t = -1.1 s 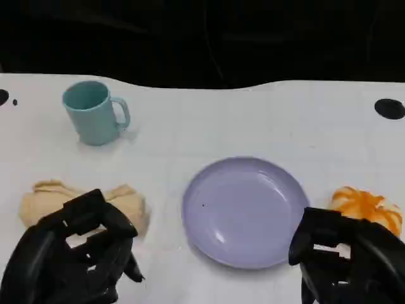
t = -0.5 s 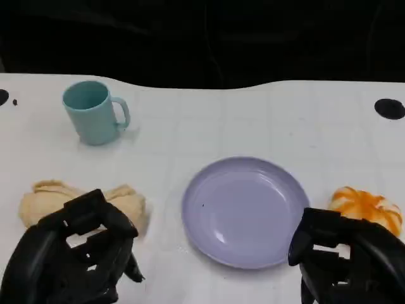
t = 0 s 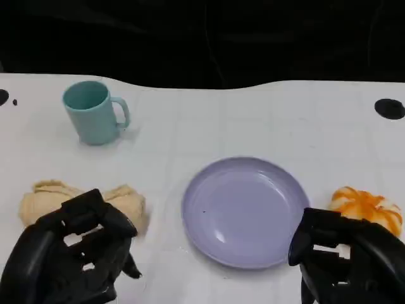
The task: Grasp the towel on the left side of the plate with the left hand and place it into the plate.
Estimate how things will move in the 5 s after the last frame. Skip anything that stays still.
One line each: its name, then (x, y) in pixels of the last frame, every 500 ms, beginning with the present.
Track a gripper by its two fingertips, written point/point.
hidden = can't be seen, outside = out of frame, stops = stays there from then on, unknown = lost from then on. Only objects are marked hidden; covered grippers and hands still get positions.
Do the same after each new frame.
rolled beige towel: (83, 208) (83, 208) (83, 208) (83, 208) (81, 208) (83, 204) (96, 193) (134, 173) (202, 180) (234, 198) (236, 207)
left black gripper: (128, 239)/(135, 233) (132, 243)/(132, 181) (120, 246)/(124, 161) (105, 239)/(116, 166) (89, 232)/(100, 185) (92, 225)/(101, 189) (111, 219)/(117, 176) (149, 200)/(160, 153) (212, 206)/(228, 159) (239, 224)/(262, 170) (230, 223)/(257, 158)
right black gripper: (303, 262)/(292, 264) (299, 265)/(288, 266) (299, 266)/(287, 268) (299, 268)/(287, 270) (301, 270)/(289, 272) (300, 271)/(287, 274) (299, 272)/(286, 274) (298, 272)/(285, 274) (299, 272)/(287, 274) (300, 272)/(289, 274) (301, 270)/(290, 272)

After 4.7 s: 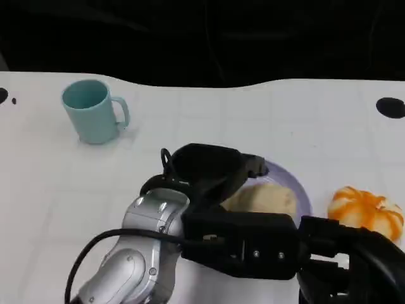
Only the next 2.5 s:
rolled beige towel: (235, 205) (236, 209) (238, 212) stops
left black gripper: (239, 231)/(266, 171) (224, 217)/(252, 150) (205, 206)/(232, 133) (172, 208)/(192, 141) (139, 219)/(159, 177) (107, 230)/(125, 214)
right black gripper: (301, 272)/(289, 274) (302, 269)/(290, 270) (307, 267)/(294, 269) (324, 270)/(311, 273) (326, 274)/(315, 276) (329, 277)/(319, 279)

